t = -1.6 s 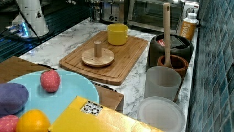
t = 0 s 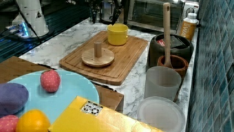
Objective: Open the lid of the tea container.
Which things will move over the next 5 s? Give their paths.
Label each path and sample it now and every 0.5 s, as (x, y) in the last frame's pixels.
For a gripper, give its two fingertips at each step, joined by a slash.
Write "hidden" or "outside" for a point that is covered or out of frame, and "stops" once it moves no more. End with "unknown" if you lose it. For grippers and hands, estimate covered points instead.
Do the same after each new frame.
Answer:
black robot gripper: (94, 23)/(113, 25) (92, 29)/(112, 30) (91, 35)/(112, 36) (89, 41)/(111, 42) (87, 47)/(109, 49) (86, 52)/(107, 54) (88, 54)/(108, 55) (95, 54)/(108, 55) (97, 55)/(106, 56) stops

